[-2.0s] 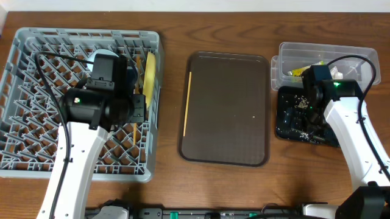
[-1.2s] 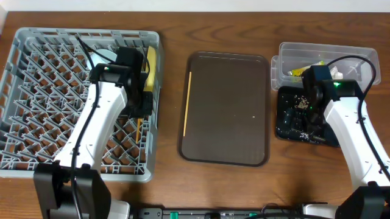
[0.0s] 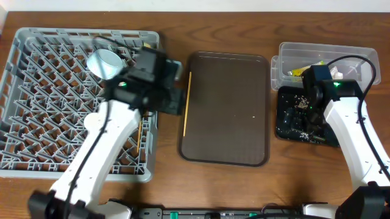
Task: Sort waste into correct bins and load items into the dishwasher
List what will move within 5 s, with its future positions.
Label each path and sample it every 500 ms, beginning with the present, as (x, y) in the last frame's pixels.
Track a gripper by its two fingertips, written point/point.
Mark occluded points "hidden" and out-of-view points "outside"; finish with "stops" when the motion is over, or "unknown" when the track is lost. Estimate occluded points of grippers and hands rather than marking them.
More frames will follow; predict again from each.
wooden chopstick: (187, 104) (187, 104) (187, 104) (188, 104) (192, 105) (192, 105) (165, 98) (147, 99) (145, 105) (143, 111) (142, 111)
yellow plate: (147, 72) (147, 72) (147, 72) (147, 72) (147, 72) (147, 72) (147, 72) (147, 70) (148, 66) (149, 63) (150, 58)
robot's left gripper: (170, 97)/(186, 103) (186, 106)/(202, 112) (185, 104)/(201, 109) (185, 107)/(201, 111) (191, 109)/(195, 110) (191, 111)/(192, 111) (167, 106)/(168, 106) (125, 103)/(126, 103) (136, 110)/(137, 111) (138, 115)/(146, 116) (131, 107)/(146, 109)
robot's right gripper: (289, 131)/(322, 142) (289, 131)/(322, 142) (289, 132)/(322, 143) (289, 133)/(322, 143) (289, 133)/(322, 143) (289, 132)/(322, 143) (289, 130)/(322, 141) (289, 130)/(322, 141) (289, 129)/(321, 140) (289, 129)/(321, 140) (287, 121)/(319, 130)

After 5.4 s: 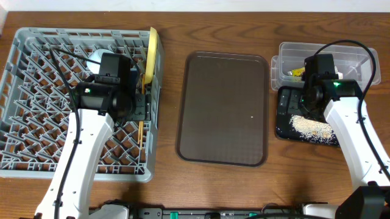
robot's left gripper: (122, 109)/(146, 112) (102, 124)/(136, 126) (93, 135)/(130, 138) (93, 135)/(130, 138) (93, 136)/(130, 138) (93, 136)/(131, 138) (93, 136)/(131, 138) (93, 136)/(131, 138) (93, 136)/(131, 138) (94, 138)/(131, 140) (107, 135)/(138, 134)
robot's right gripper: (283, 107)/(314, 114) (291, 106)/(324, 115) (296, 133)/(331, 142) (297, 133)/(332, 142) (304, 124)/(341, 129) (297, 122)/(332, 125) (285, 125)/(319, 124) stops

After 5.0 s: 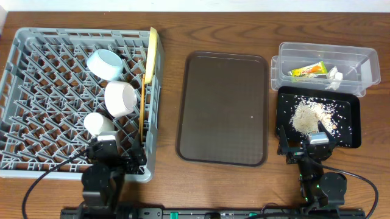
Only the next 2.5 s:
robot's left gripper: (107, 134)/(138, 133) (107, 123)/(138, 123) stops

